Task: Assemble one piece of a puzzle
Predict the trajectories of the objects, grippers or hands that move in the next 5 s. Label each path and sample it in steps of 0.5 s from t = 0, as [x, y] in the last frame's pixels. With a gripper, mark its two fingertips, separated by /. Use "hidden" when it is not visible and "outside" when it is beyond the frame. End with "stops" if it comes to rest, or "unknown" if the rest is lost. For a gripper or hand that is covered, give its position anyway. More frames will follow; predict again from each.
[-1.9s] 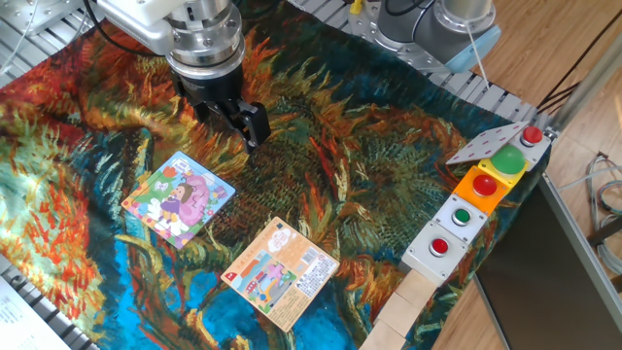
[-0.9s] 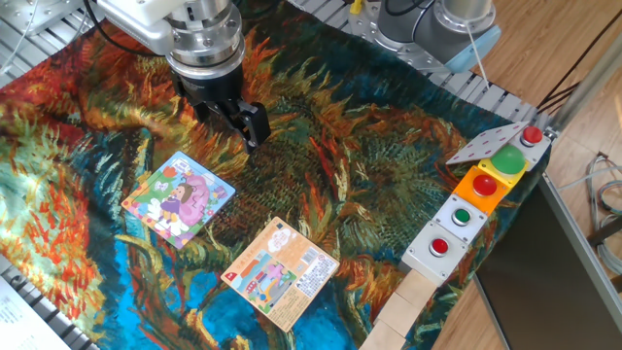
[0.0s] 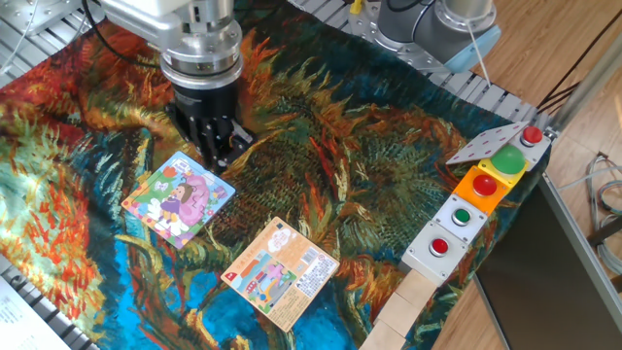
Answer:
gripper: [217, 167]/[216, 166] [221, 164]/[220, 164] [216, 170]/[215, 170] [221, 172]/[220, 172] [213, 160]/[212, 160] [206, 154]/[205, 154] [216, 163]/[215, 163] [222, 166]/[221, 166] [232, 177]/[231, 178] [241, 202]/[240, 202] [254, 202]/[237, 215]

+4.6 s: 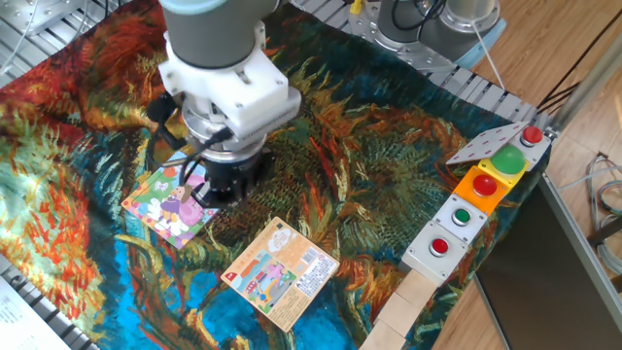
gripper: [242, 203]/[241, 203] [255, 204]/[237, 217] [265, 221]/[250, 233] [270, 238]/[255, 251] [276, 245]/[261, 258] [277, 258]/[261, 272] [277, 260]/[260, 274] [281, 271]/[264, 284] [289, 274]/[271, 288] stops

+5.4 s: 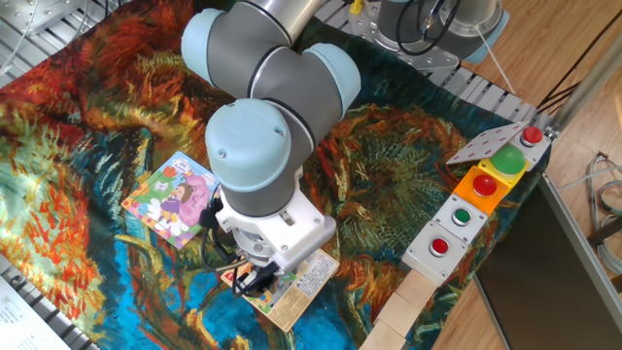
gripper: [293, 269]/[272, 287] [297, 269]/[277, 287] [294, 268]/[274, 287] [292, 270]/[273, 287] [292, 271]/[273, 288] [288, 276]/[276, 288] [280, 282]/[280, 282] [277, 275]/[276, 275] [273, 268]/[273, 269] [262, 249]/[262, 250] [254, 245]/[253, 246]

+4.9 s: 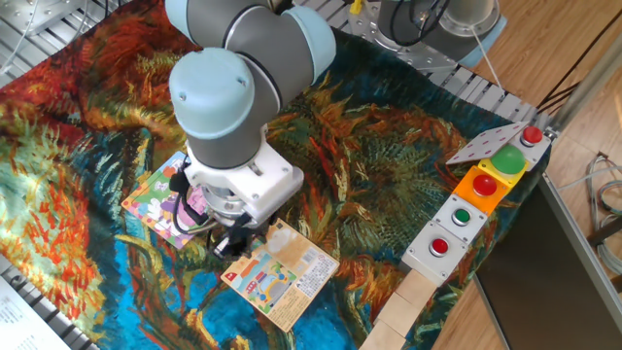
pink jigsaw piece: hidden hidden [223, 216] [217, 211] [213, 207] [212, 204] [210, 204] [209, 204] [209, 204] [209, 204] [165, 230]
gripper: [255, 245]/[255, 246] [244, 237]/[243, 237] [224, 215]/[223, 216] [215, 211]/[214, 212] [210, 207]/[209, 207] [211, 203]/[210, 204] [210, 203]/[209, 203] [208, 202]/[207, 203] stops

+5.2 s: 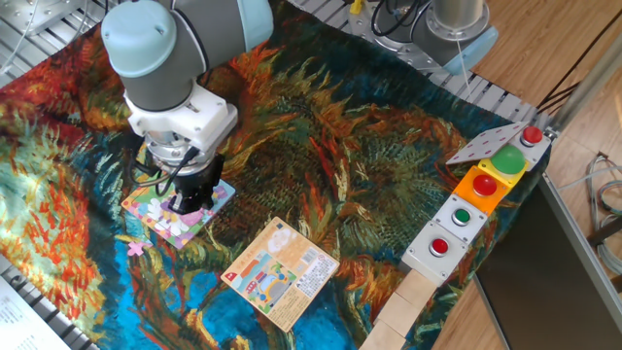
gripper: [209, 202]/[206, 207] [208, 201]/[204, 207] [202, 197]/[198, 203] [199, 194]/[194, 199] [215, 180]/[182, 207] [216, 182]/[180, 208] [203, 184]/[168, 210] [190, 183]/[157, 208] [184, 184]/[151, 206] [178, 197]/[148, 214] [170, 200]/[142, 217]

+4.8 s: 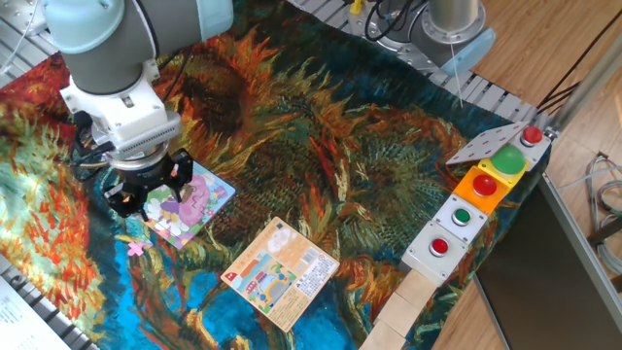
gripper: [177, 198]/[146, 215] [169, 202]/[141, 219] [164, 205]/[138, 221] [155, 221]/[128, 237] [149, 229]/[122, 245] [148, 235]/[122, 250] stops

